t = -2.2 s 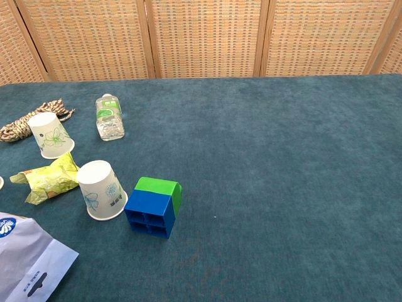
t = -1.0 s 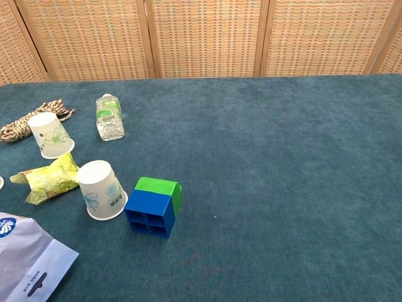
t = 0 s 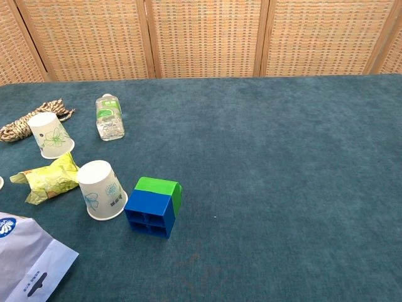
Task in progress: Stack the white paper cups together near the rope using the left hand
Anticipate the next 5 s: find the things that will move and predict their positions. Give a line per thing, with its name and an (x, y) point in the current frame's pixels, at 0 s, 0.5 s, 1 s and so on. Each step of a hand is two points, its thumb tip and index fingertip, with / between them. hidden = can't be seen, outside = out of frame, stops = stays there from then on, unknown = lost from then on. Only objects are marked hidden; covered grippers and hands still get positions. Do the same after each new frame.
white paper cup with green fern print: (1, 182) (1, 182) (1, 182) (2, 182) (2, 180) (3, 163) (8, 112) (20, 97) (31, 102) (32, 100) (38, 108)
five-fingered robot hand: outside outside outside outside outside outside outside (13, 97)/(18, 73) (20, 103)/(25, 80) (22, 102)/(28, 78) (23, 102)/(33, 74)

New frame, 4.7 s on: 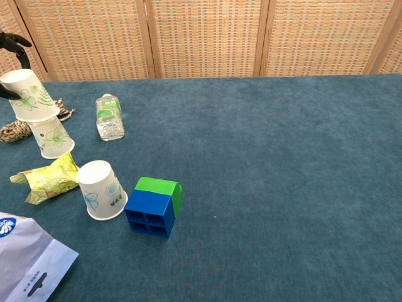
white paper cup with green fern print: (31, 96) (42, 116) (49, 130) stops
white paper cup with blue flower print: (102, 190) (102, 190) (102, 190) (102, 190) (102, 190) (102, 190) (102, 190) (102, 190) (94, 145) (40, 93) (21, 100)
five-fingered robot hand: (20, 98)/(26, 73) (24, 105)/(38, 75) (29, 110)/(47, 75) (45, 109)/(69, 67) (73, 134)/(108, 89) (82, 166)/(120, 126) (84, 189)/(118, 155) (87, 190)/(109, 165) (76, 144)/(96, 119) (21, 91)/(37, 67) (4, 97)/(16, 75)

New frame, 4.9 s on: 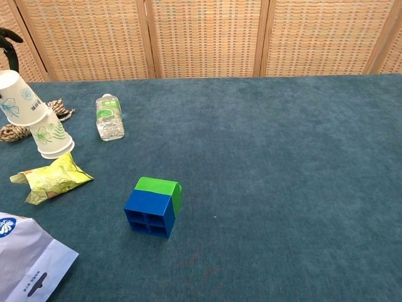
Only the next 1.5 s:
white paper cup with blue flower print: (19, 99) (29, 101) (39, 116) (48, 129)
five-fingered robot hand: (1, 96)/(14, 74) (13, 99)/(24, 77) (11, 98)/(13, 58) (9, 96)/(3, 43)

